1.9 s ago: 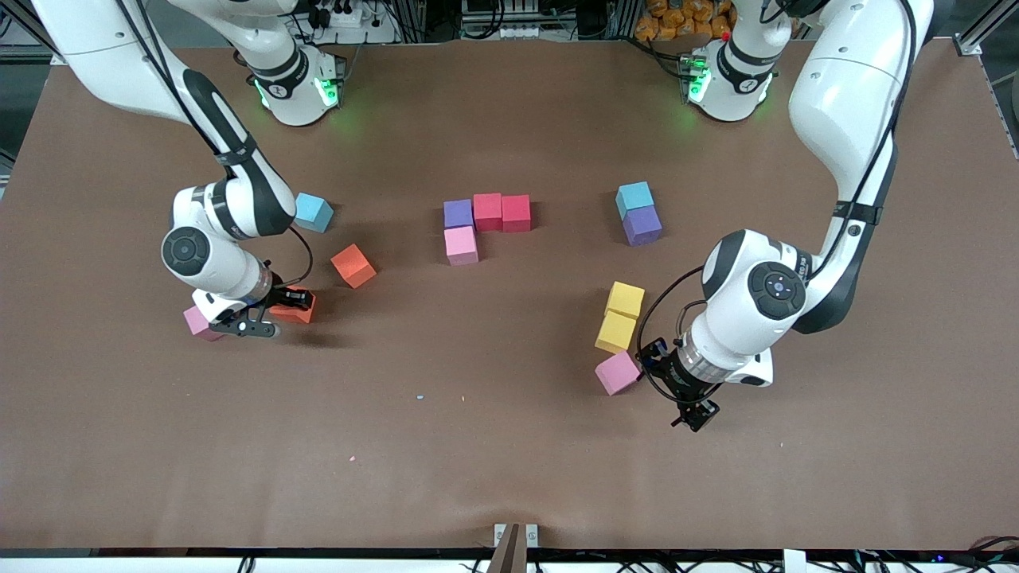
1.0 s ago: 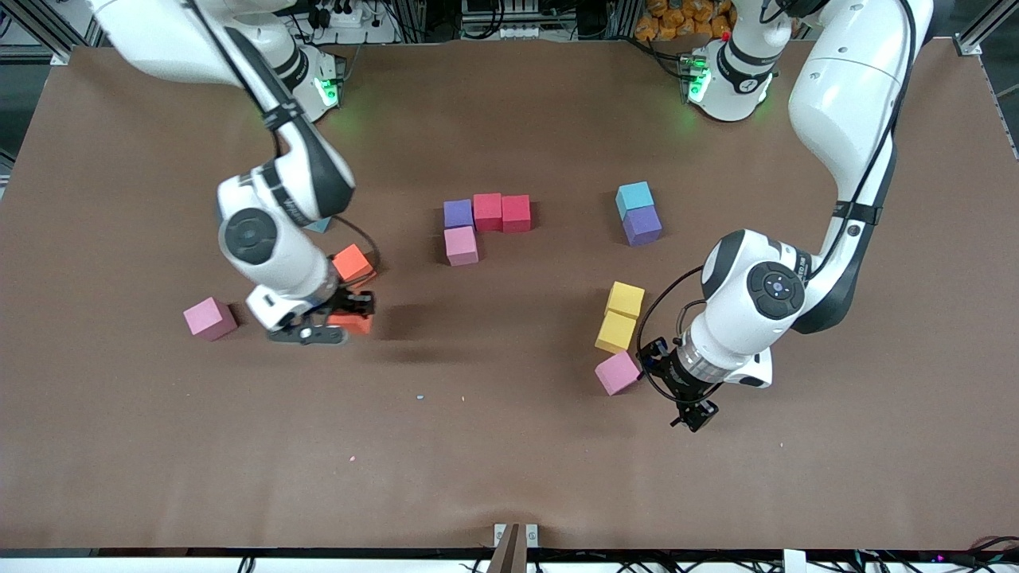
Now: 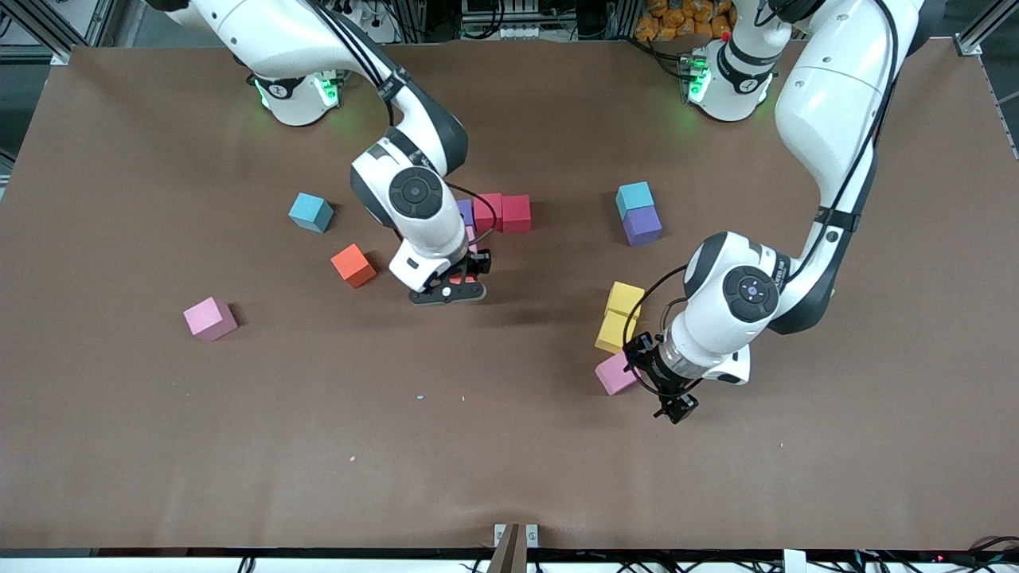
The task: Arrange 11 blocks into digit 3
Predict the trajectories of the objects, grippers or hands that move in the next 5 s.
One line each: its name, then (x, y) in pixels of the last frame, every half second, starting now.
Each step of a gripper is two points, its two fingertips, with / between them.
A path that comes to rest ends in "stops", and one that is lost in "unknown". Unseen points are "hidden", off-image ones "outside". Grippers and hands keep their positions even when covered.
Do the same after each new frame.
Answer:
pink block: (618, 372) (618, 372) (618, 372) (617, 374) (616, 377) (616, 377) (616, 377) (616, 377) (613, 377) (606, 376) (575, 363)
robot's left gripper: (657, 413)/(628, 372) (633, 403)/(608, 363) (628, 403)/(605, 364) (630, 407)/(606, 368) (628, 408)/(603, 369) (627, 403)/(601, 365) (626, 398)/(602, 360) (626, 397)/(604, 362) (620, 392)/(607, 369) (609, 389)/(598, 365) (589, 388)/(579, 363)
robot's right gripper: (446, 280)/(474, 276) (457, 286)/(484, 281) (451, 292)/(477, 286) (448, 293)/(474, 287) (446, 291)/(472, 285) (447, 286)/(472, 279) (449, 284)/(474, 278) (449, 285)/(474, 278) (441, 284)/(480, 280) (439, 293)/(482, 292) (391, 300)/(438, 305)

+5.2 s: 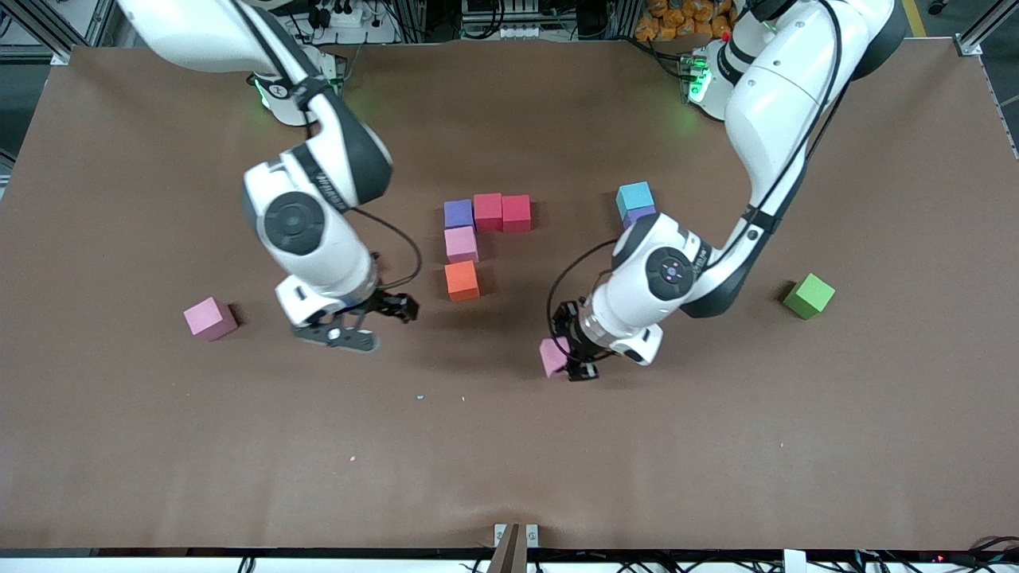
pink block: (557, 355) (516, 317) (503, 292) (498, 283) stops
robot's left gripper: (562, 371)/(554, 346) (514, 330)/(510, 305) (497, 304)/(496, 280) (495, 298)/(494, 275) (497, 299)/(493, 276) (492, 293)/(487, 270) stops
robot's right gripper: (357, 308)/(405, 317) (268, 308)/(314, 327) (228, 289)/(272, 310) (219, 269)/(262, 292) (249, 269)/(287, 296) (296, 266)/(322, 301) (321, 253)/(344, 288) (325, 246)/(348, 280) (332, 244)/(355, 277) stops

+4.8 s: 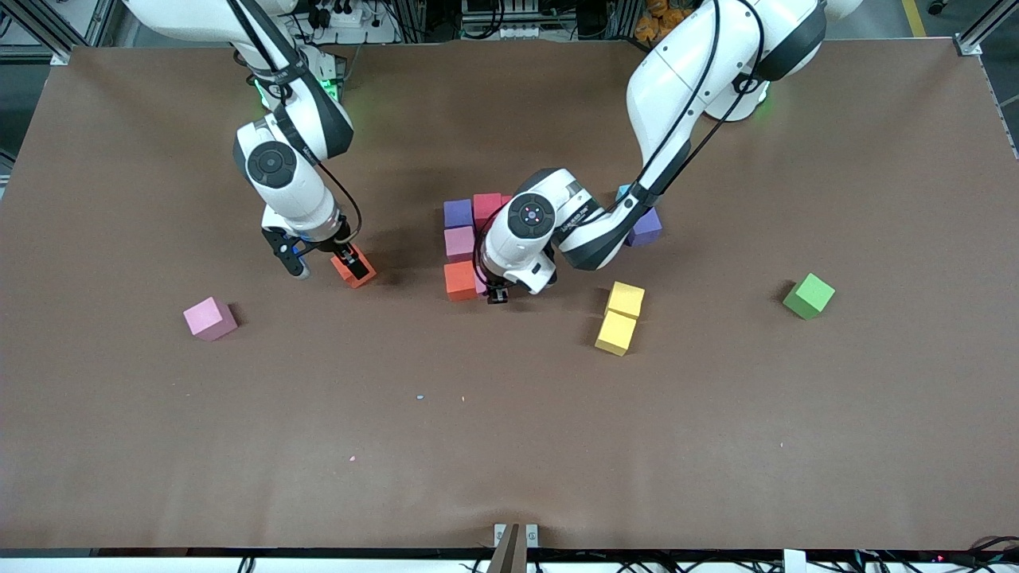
orange block: (353, 266) (353, 266) (353, 266) (353, 264) (352, 270) (354, 289) (356, 307) (370, 321) (410, 320) (439, 314) (454, 318)
robot's left gripper: (488, 294)/(484, 271) (494, 304)/(487, 266) (495, 308)/(488, 269) (495, 304)/(488, 265) (492, 300)/(486, 262) (488, 297)/(482, 258) (488, 292)/(483, 252) (509, 293)/(501, 250) (561, 325)/(553, 281) (617, 351)/(598, 308) (631, 359)/(614, 317)
robot's right gripper: (338, 244)/(360, 274) (334, 246)/(357, 274) (335, 248)/(357, 274) (336, 252)/(357, 276) (337, 262)/(353, 276) (338, 288)/(357, 299) (343, 309)/(366, 317) (350, 323)/(375, 325) (409, 325)/(434, 323) (426, 321)/(450, 318) (440, 331)/(464, 328)

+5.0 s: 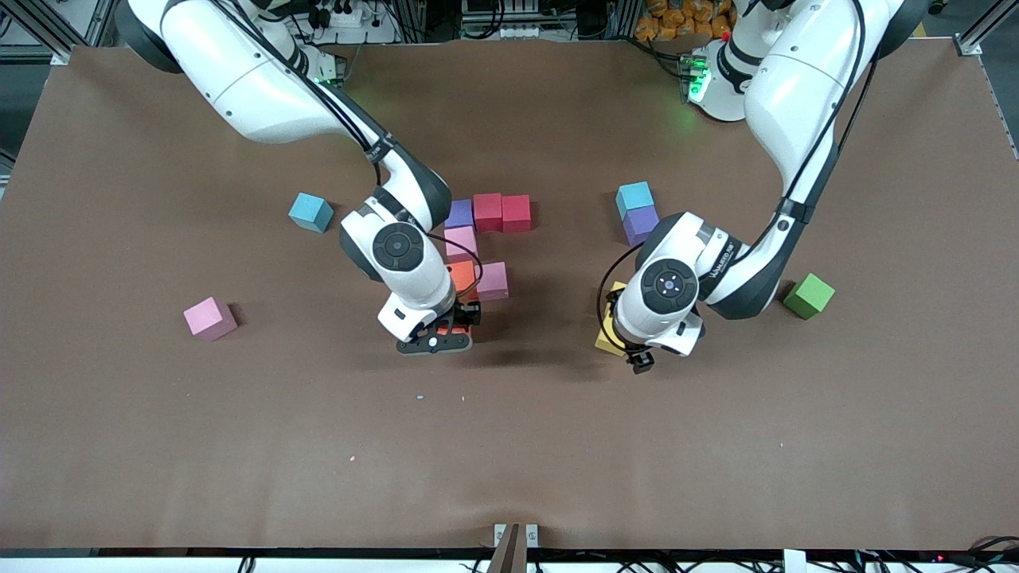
orange block: (455, 318) (471, 312) (474, 311) stops
robot's left gripper: (632, 360)/(615, 318) (650, 368)/(622, 333) (636, 370)/(608, 335) (634, 372)/(603, 338) (634, 375)/(606, 339) (633, 388)/(606, 349) (616, 393)/(603, 349) (602, 391)/(614, 349) (583, 375)/(612, 342) (580, 353)/(624, 340) (588, 338)/(634, 347)
robot's right gripper: (441, 330)/(465, 328) (458, 326)/(482, 323) (459, 326)/(483, 323) (463, 322)/(487, 318) (463, 322)/(486, 317) (459, 316)/(482, 313) stops

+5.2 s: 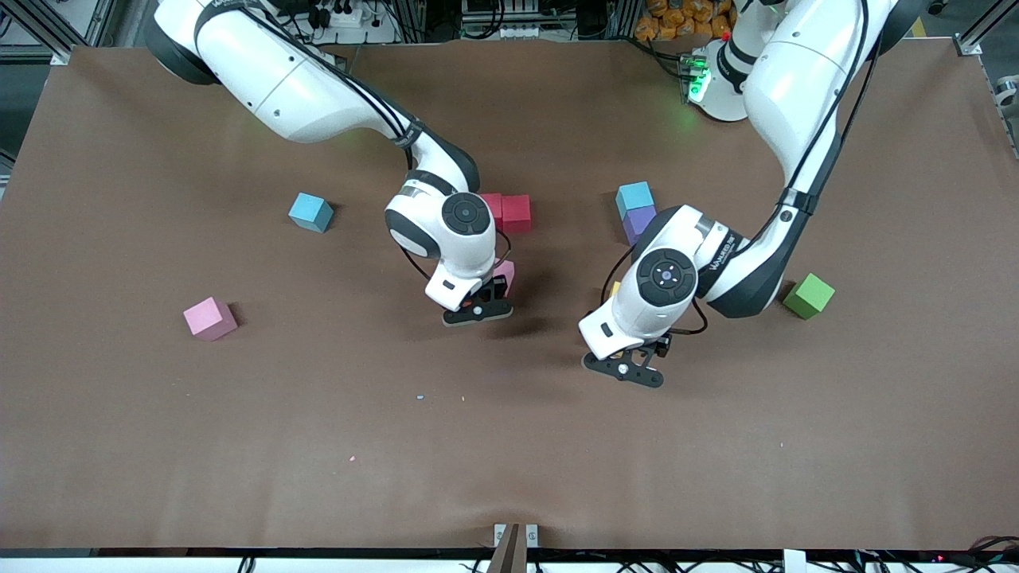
orange block: (473, 302) (473, 302) (472, 302) (469, 303) (460, 305) (449, 306) stops
robot's left gripper: (595, 339)/(641, 351) (604, 339)/(649, 355) (604, 339)/(648, 354) (600, 336)/(644, 349) (600, 333)/(643, 345) (599, 332)/(642, 344) (599, 331)/(642, 343) (594, 327)/(637, 336) (591, 327)/(633, 335) (596, 329)/(626, 335) (590, 328)/(614, 328)
robot's right gripper: (460, 309)/(483, 305) (459, 310)/(482, 305) (459, 311)/(482, 305) (456, 312)/(479, 306) (432, 312)/(469, 307) (429, 318)/(471, 315) (421, 330)/(465, 332) (315, 338)/(364, 352) (167, 317)/(222, 340) (73, 320)/(134, 340) (2, 311)/(67, 331)

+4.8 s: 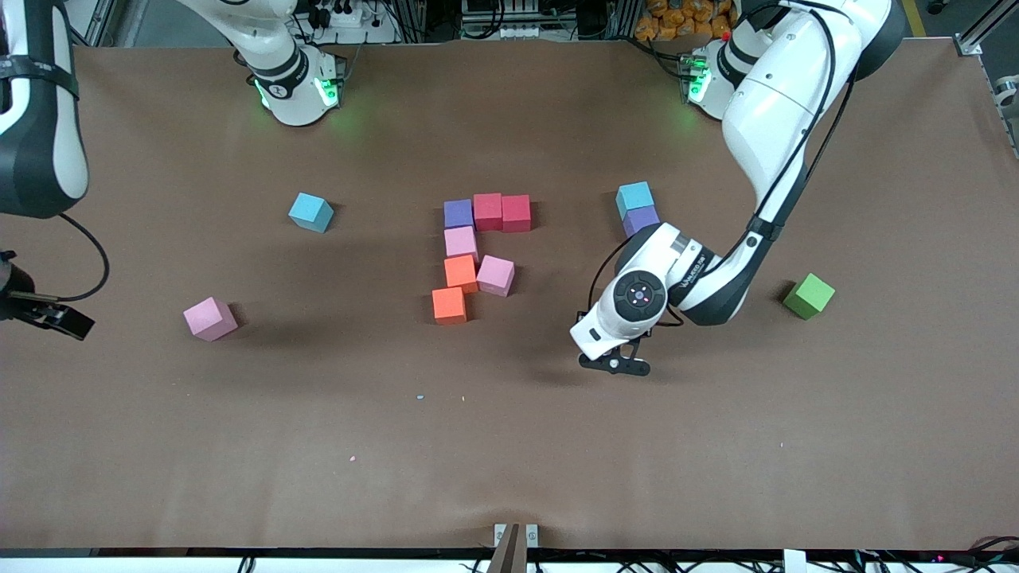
yellow block: (615, 333) (603, 319) (588, 305) (583, 301) (583, 303) (562, 303) (545, 296) (536, 288) (533, 282) stops
robot's left gripper: (596, 330)/(620, 333) (589, 324)/(612, 316) (580, 315)/(596, 295) (580, 314)/(584, 289) (586, 316)/(583, 291) (568, 314)/(560, 290) (547, 308)/(541, 285) (538, 297)/(532, 274) (534, 294)/(528, 271) stops
robot's right gripper: (17, 314)/(81, 334) outside/(30, 320) outside/(19, 305) (36, 257)/(98, 263) (60, 243)/(127, 242) (74, 246)/(136, 245) (83, 250)/(144, 249) stops

